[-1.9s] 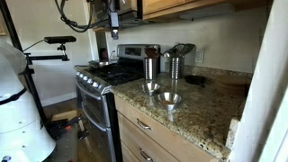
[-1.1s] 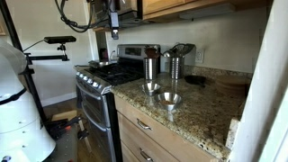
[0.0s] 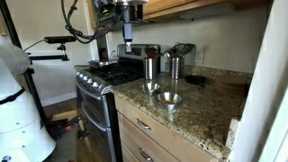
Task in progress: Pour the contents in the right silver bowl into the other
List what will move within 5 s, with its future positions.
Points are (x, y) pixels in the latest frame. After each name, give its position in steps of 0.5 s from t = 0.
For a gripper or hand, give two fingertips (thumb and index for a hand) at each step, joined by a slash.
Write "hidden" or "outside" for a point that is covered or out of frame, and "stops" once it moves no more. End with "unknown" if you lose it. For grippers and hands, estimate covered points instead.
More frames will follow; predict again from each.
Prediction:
gripper: (129, 51)/(128, 49) (138, 64)/(136, 61) (146, 72)/(144, 68) (149, 73)/(147, 68) (150, 79)/(149, 74) (156, 90)/(154, 83) (163, 99)/(161, 91) (169, 103)/(167, 94) (171, 111)/(170, 101) stops

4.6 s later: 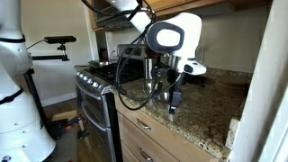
large silver bowl: (170, 100) (170, 100) (170, 100) (171, 100) (174, 100) (176, 99) (177, 101) (177, 97) (175, 90) (173, 83) (168, 76)
human hand on the right: outside outside outside outside outside outside outside (84, 62)/(84, 64) (68, 62)/(68, 65) (56, 65)/(57, 68) (47, 72)/(48, 75)
gripper: (172, 113)/(171, 103) (172, 112)/(171, 102) (172, 113)/(171, 105) (172, 112)/(171, 108) (175, 107)/(174, 106) (178, 105)/(178, 104) (182, 105)/(182, 104) (184, 99)/(183, 99) (181, 94)/(180, 93) (182, 83)/(182, 83) (179, 75)/(178, 75)

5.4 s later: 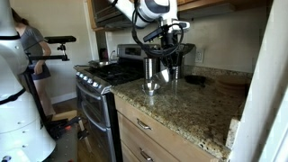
large silver bowl: (162, 76) (158, 77) (156, 76) (155, 75) (156, 75) (156, 76) (155, 77) (156, 77) (159, 76) stops
gripper: (173, 75)/(172, 75) (170, 75)/(169, 75) (168, 73)/(167, 74) (166, 72)/(165, 72) (169, 71)/(168, 71) (167, 72)/(166, 72) (166, 73)/(165, 74) (167, 72)/(166, 73) (168, 71)/(167, 71) (169, 69)/(168, 69) (167, 68)/(167, 68)

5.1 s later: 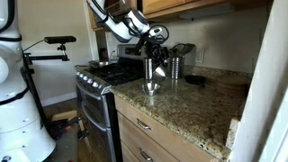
gripper: (167, 67)/(167, 68) (167, 67)/(166, 68) (163, 68)/(163, 68) stops

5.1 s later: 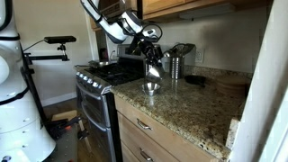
gripper: (161, 67)/(161, 68) (159, 62)/(159, 63) (158, 65)/(157, 65) (158, 68)/(157, 69) (159, 68)/(159, 68) (159, 65)/(158, 66) (158, 63)/(157, 64) (158, 63)/(158, 64) (157, 62)/(157, 63) stops

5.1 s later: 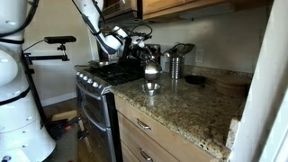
large silver bowl: (153, 71) (153, 74) (154, 77) (156, 78) (158, 74) (157, 77) (156, 80) (157, 83) (158, 83) (158, 81) (158, 80)
gripper: (157, 62)/(156, 63) (157, 66)/(156, 67) (159, 71)/(159, 72) (162, 70)/(162, 71) (165, 65)/(164, 66) (163, 70)/(163, 71) (163, 74)/(163, 75) (164, 77)/(164, 78) (165, 80)/(164, 81) stops

